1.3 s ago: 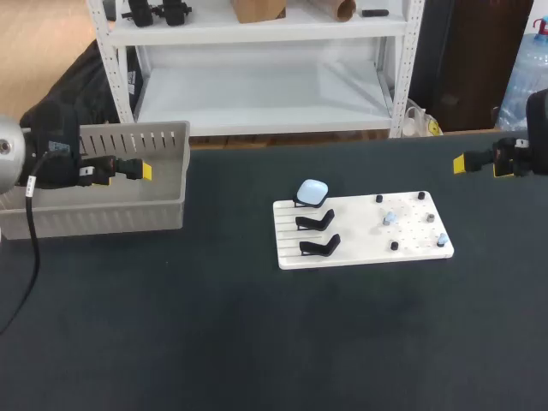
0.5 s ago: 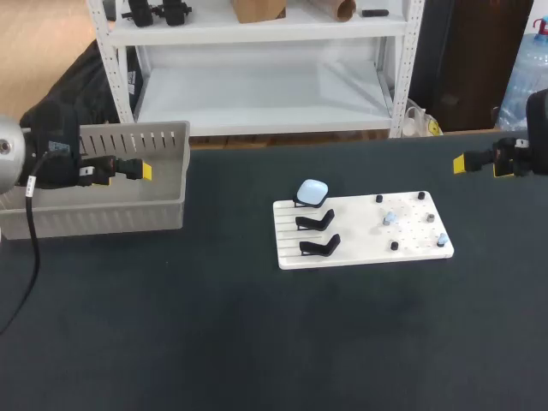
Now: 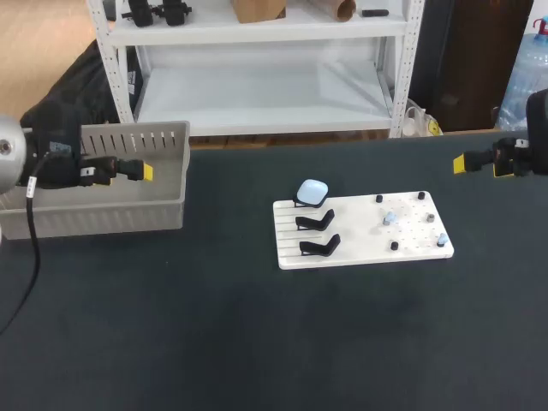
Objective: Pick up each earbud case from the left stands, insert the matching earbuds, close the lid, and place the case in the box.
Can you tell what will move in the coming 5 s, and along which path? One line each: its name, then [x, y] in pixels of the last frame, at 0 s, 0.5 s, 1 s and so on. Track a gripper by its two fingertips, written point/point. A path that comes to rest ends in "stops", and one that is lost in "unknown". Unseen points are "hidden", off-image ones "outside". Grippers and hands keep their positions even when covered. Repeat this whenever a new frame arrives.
robot's left gripper: [108, 173]/[146, 169] [145, 142]/[179, 157] [192, 130]/[210, 159] [239, 137]/[247, 169] [277, 157]/[278, 188] [292, 174]/[291, 196] [298, 177]/[297, 194] [302, 181]/[303, 195] [306, 181]/[307, 195] stops

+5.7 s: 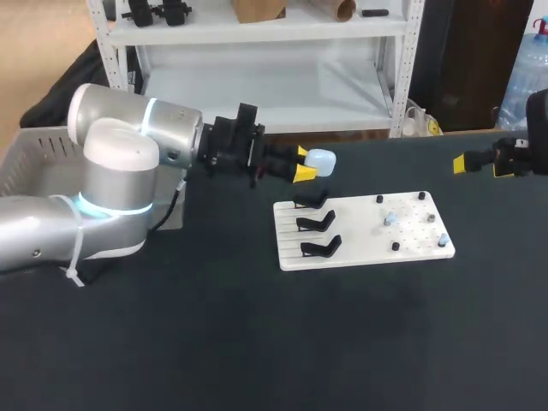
light blue earbud case: [319, 163] [323, 160] [321, 160] [328, 162] [336, 166] [335, 168] [333, 171] stops
robot's left gripper: [316, 155]/[315, 164] [318, 152]/[317, 162] [317, 153]/[317, 163] [319, 152]/[319, 162] [334, 159]/[333, 169] [332, 160]/[332, 170] [329, 163]/[329, 173] stops
robot's right gripper: [460, 161]/[498, 164] [460, 161]/[498, 164] [460, 161]/[498, 164] [460, 161]/[498, 164] [450, 163]/[486, 166] [411, 180]/[446, 170] [376, 186]/[413, 174] [353, 184]/[393, 175] [340, 181]/[381, 173] [337, 177]/[378, 171] [335, 175]/[376, 170]

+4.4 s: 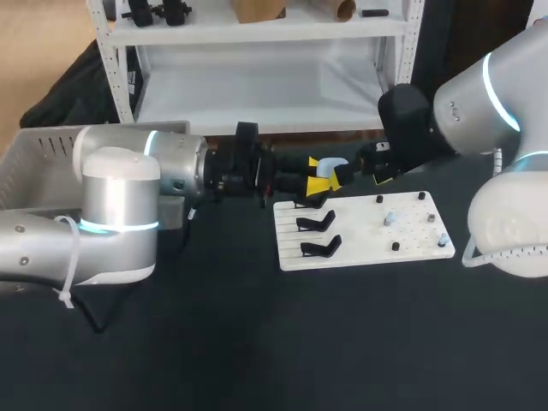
robot's right gripper: [337, 178]/[378, 172] [335, 176]/[376, 171] [337, 171]/[378, 167] [337, 161]/[379, 156] [368, 143]/[411, 135] [428, 184]/[476, 175] [445, 233]/[489, 219] [442, 242]/[476, 230] [438, 241]/[463, 233] [439, 240]/[460, 233] [441, 239]/[459, 233]

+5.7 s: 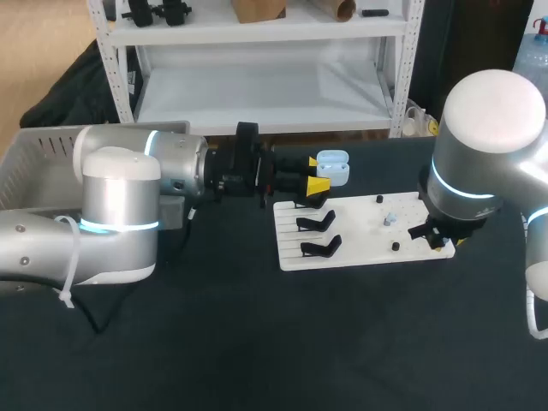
light blue earbud: [444, 239] [445, 238] [442, 221] [422, 195] [392, 170] [383, 166] [364, 167] [353, 157] [344, 153] [336, 158] [333, 159]
robot's right gripper: [442, 238]/[457, 233] [444, 237]/[453, 234] [442, 224]/[451, 221] [428, 184]/[439, 181] [386, 164]/[396, 161] [381, 162]/[391, 160] [361, 164]/[372, 166] [356, 157]/[366, 158] [348, 149]/[357, 152] [338, 152]/[347, 156] [336, 153]/[345, 157]

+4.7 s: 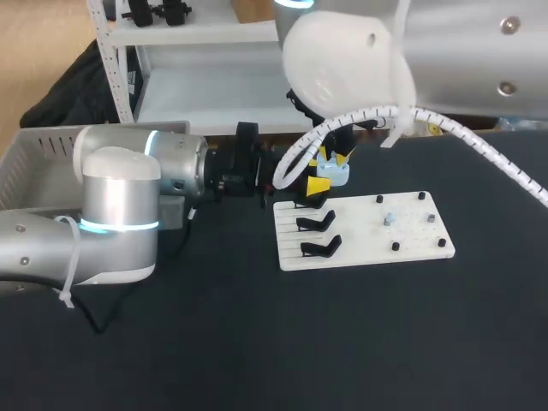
light blue earbud case: [332, 169] [332, 169] [332, 169] [332, 169] [332, 169] [332, 169] [332, 169] [332, 169] [328, 172] [310, 188] [303, 189]
light blue earbud: [332, 158] [334, 159] [334, 160] [335, 161] [336, 163] [338, 165] [339, 166] [339, 166] [335, 170] [317, 185] [310, 187]
robot's left gripper: [329, 165]/[329, 174] [329, 165]/[329, 174] [329, 165]/[329, 174] [329, 165]/[329, 174] [329, 165]/[329, 174] [329, 165]/[329, 174] [329, 165]/[329, 174] [329, 165]/[329, 174] [328, 164]/[327, 174] [304, 185]/[303, 195] [300, 185]/[299, 196]
robot's right gripper: [335, 153]/[343, 157] [337, 154]/[345, 158] [335, 155]/[344, 159] [338, 155]/[346, 159] [339, 158]/[347, 161] [330, 145]/[350, 154] [367, 139]/[392, 148] [407, 169]/[433, 177] [406, 181]/[434, 193] [394, 189]/[424, 201] [386, 204]/[414, 211]

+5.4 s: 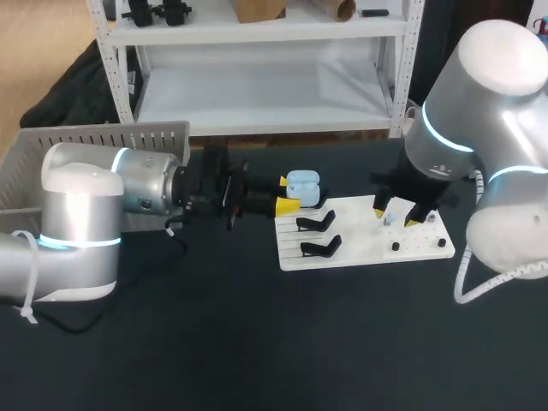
light blue earbud: [390, 218] [390, 218] [390, 218] [390, 218] [391, 218] [394, 212] [401, 193] [389, 170] [368, 154] [346, 154] [327, 158]
robot's right gripper: [384, 209]/[408, 216] [385, 207]/[405, 214] [388, 209]/[405, 216] [390, 210]/[403, 215] [390, 212]/[400, 216] [392, 209]/[401, 212] [406, 191]/[415, 195] [386, 152]/[396, 154] [371, 151]/[383, 153] [346, 153]/[358, 153] [314, 155]/[324, 154]

